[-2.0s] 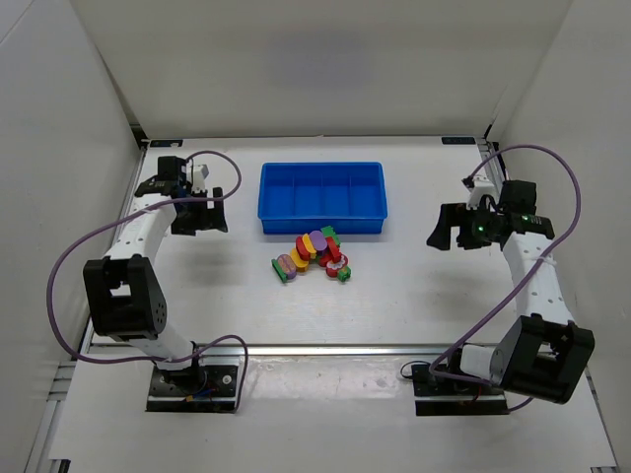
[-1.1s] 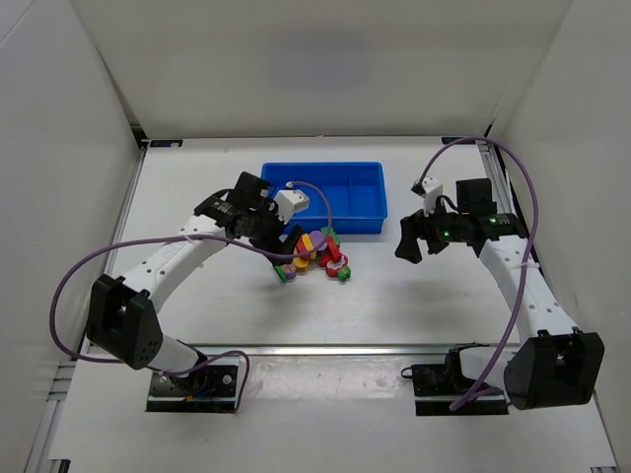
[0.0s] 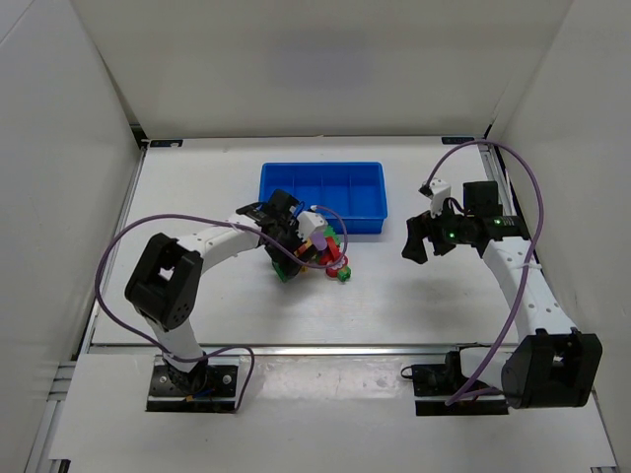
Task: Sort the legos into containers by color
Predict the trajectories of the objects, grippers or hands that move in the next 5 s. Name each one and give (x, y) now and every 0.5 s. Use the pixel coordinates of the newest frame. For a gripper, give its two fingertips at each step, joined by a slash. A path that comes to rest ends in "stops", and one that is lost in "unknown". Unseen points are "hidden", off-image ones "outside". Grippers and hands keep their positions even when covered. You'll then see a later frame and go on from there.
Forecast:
yellow rounded brick: (298, 260) (298, 260) (298, 261) (297, 264) (296, 262) (321, 243) (332, 231) (337, 226) (338, 223) (350, 208) (360, 187)
red, yellow and purple brick stack: (312, 243) (312, 243) (312, 245) (312, 248) hidden (290, 257) stops
red and green brick pair: (331, 242) (331, 242) (331, 242) (328, 243) (310, 244) hidden (306, 243) (306, 243) (306, 243) (306, 243) hidden
robot's left gripper: (279, 250)/(296, 272) (280, 250)/(294, 271) (282, 256)/(293, 274) (274, 263)/(285, 282) (274, 255)/(284, 278) (300, 234)/(311, 257) (312, 220)/(323, 243) (315, 217)/(327, 240) (315, 214)/(327, 237) (308, 221)/(321, 243) (282, 210)/(299, 230)
robot's right gripper: (403, 253)/(426, 239) (404, 253)/(428, 240) (406, 253)/(429, 240) (405, 252)/(429, 240) (393, 233)/(416, 230) (360, 215)/(379, 214) (340, 218)/(357, 215) (328, 224)/(342, 218) (335, 216)/(340, 215) (359, 196)/(363, 196) (351, 172)/(357, 172)

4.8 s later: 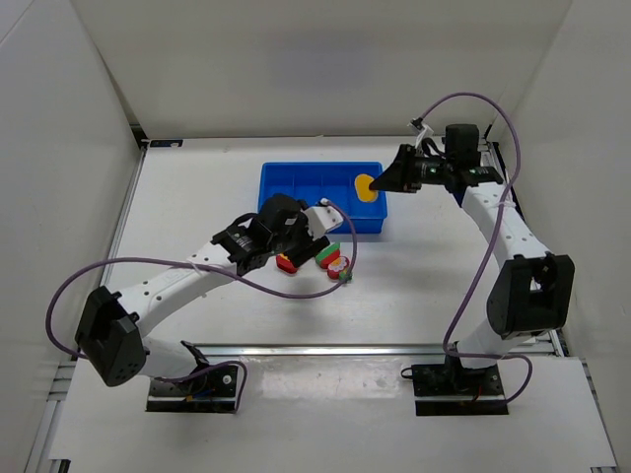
yellow rounded brick: (366, 187) (353, 188) (340, 190) stops
robot's left gripper: (300, 226)/(313, 249) (266, 183)/(288, 199) (262, 176)/(285, 184) (262, 174)/(285, 174) (259, 173)/(278, 160) (259, 167)/(275, 150) (260, 168)/(275, 150) (265, 168)/(280, 149) stops
robot's right gripper: (369, 186)/(373, 186) (344, 177)/(351, 177) (341, 187)/(349, 187) (337, 190)/(358, 188) (307, 187)/(330, 181) (289, 171)/(314, 177) (272, 164)/(295, 166) (265, 171)/(286, 170) (267, 167)/(283, 166) stops

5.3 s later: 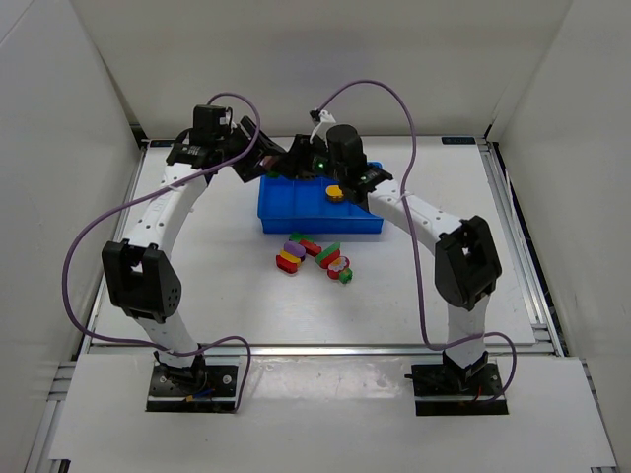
flat green brick: (274, 172) (286, 194) (346, 186) (372, 198) (367, 208) (357, 209) stops
purple patterned brick: (271, 163) (256, 151) (258, 157) (259, 164) (265, 171) (289, 196) hidden hidden hidden hidden hidden
purple patterned brick: (269, 159) (254, 147) (256, 153) (258, 160) (265, 167) (290, 192) hidden hidden hidden hidden hidden
robot's left gripper: (268, 168)/(282, 151) (249, 156)/(263, 138) (248, 163)/(265, 149) (248, 166)/(266, 155) (251, 167)/(269, 158) (279, 187)/(296, 192) (300, 212)/(311, 235) (298, 196)/(312, 219) (302, 194)/(316, 217) (306, 193)/(320, 217) (308, 195)/(321, 218)
robot's right gripper: (273, 168)/(281, 168) (285, 188)/(292, 186) (363, 175)/(372, 173) (369, 194)/(377, 191) (364, 201)/(380, 194) (363, 172)/(380, 166) (341, 181)/(354, 181) (326, 198)/(338, 197) (319, 206)/(331, 202) (316, 202)/(328, 199) (310, 201)/(322, 198)

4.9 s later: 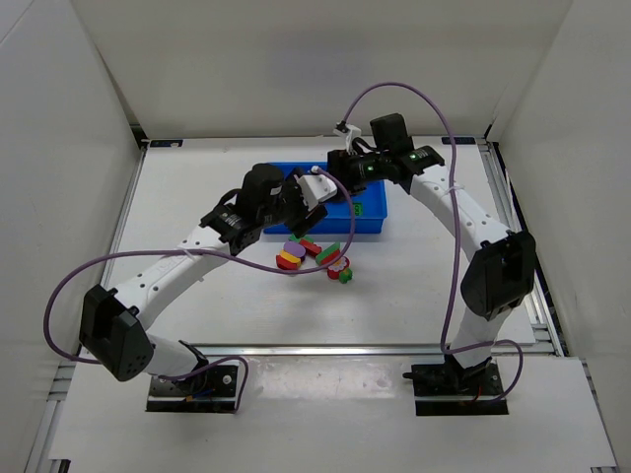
purple patterned brick: hidden hidden hidden (318, 205) (335, 197) (334, 185) (323, 186) (315, 186) (314, 185) (316, 185) (311, 188)
purple patterned brick: hidden hidden hidden (321, 201) (341, 194) (339, 182) (329, 183) (321, 184) (320, 183) (322, 182) (331, 180)
robot's left gripper: (308, 195)/(321, 218) (308, 194)/(322, 217) (307, 192)/(321, 215) (305, 191)/(324, 218) (274, 190)/(301, 206) (282, 200)/(289, 190) (297, 190)/(299, 181) (308, 190)/(310, 185) (315, 191)/(316, 188) (315, 190)/(316, 188) (312, 196)/(313, 194)
robot's right gripper: (312, 201)/(324, 198) (312, 201)/(317, 199) (312, 199)/(317, 198) (315, 193)/(319, 192) (334, 191)/(339, 193) (343, 176)/(345, 179) (327, 178)/(328, 181) (321, 178)/(321, 181) (320, 177)/(321, 180) (321, 176)/(322, 179) (336, 169)/(337, 172)

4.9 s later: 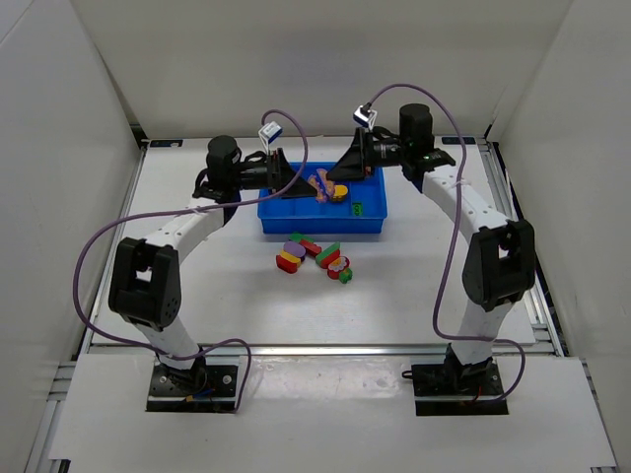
purple patterned brick: (317, 188) (292, 188) (273, 184) (269, 177) (275, 175) (279, 178) (278, 185) (277, 192) stops
purple patterned brick: (326, 181) (350, 177) (368, 178) (373, 173) (364, 161) (347, 155) (322, 163) (297, 171) (284, 184) (283, 201) (282, 212)
robot's left gripper: (316, 193)/(317, 191) (295, 198)/(297, 195) (265, 185)/(273, 185) (263, 182)/(272, 182) (270, 172)/(280, 172) (268, 179)/(284, 180) (255, 165)/(274, 162) (239, 157)/(260, 155) (232, 165)/(254, 163) (237, 186)/(257, 187) (255, 230)/(268, 244)
robot's right gripper: (327, 175)/(328, 178) (353, 164)/(354, 167) (367, 174)/(372, 174) (373, 168)/(379, 167) (365, 158)/(371, 157) (344, 148)/(350, 147) (317, 150)/(323, 150) (290, 167)/(296, 167) (279, 176)/(287, 176) (276, 177)/(288, 176) (351, 154)/(363, 148)

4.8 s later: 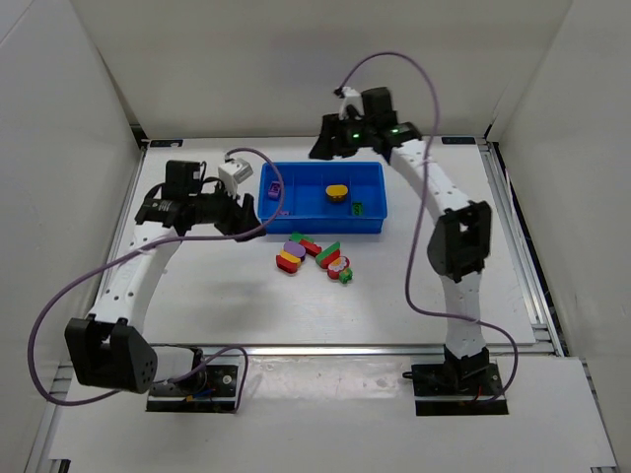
green and red flower brick stack: (334, 262) (334, 262) (334, 262) (334, 262) (334, 262) (334, 262) (334, 262) (333, 261) (335, 259) (325, 252) (314, 244)
robot's left gripper: (250, 219)/(265, 230) (272, 237)/(282, 253) (270, 230)/(281, 245) (261, 232)/(275, 248) (260, 232)/(274, 248) (257, 231)/(271, 247) (255, 230)/(269, 245) (257, 231)/(272, 247) (281, 232)/(292, 238) (295, 236)/(300, 233) (298, 240)/(304, 237)
robot's right gripper: (310, 156)/(323, 153) (359, 225)/(366, 216) (366, 278)/(375, 270) (343, 284)/(359, 272) (339, 284)/(356, 273) (336, 277)/(352, 267) (337, 278)/(350, 270) (340, 274)/(347, 269) (349, 272)/(356, 264) (337, 269)/(343, 260) (326, 253)/(331, 244)

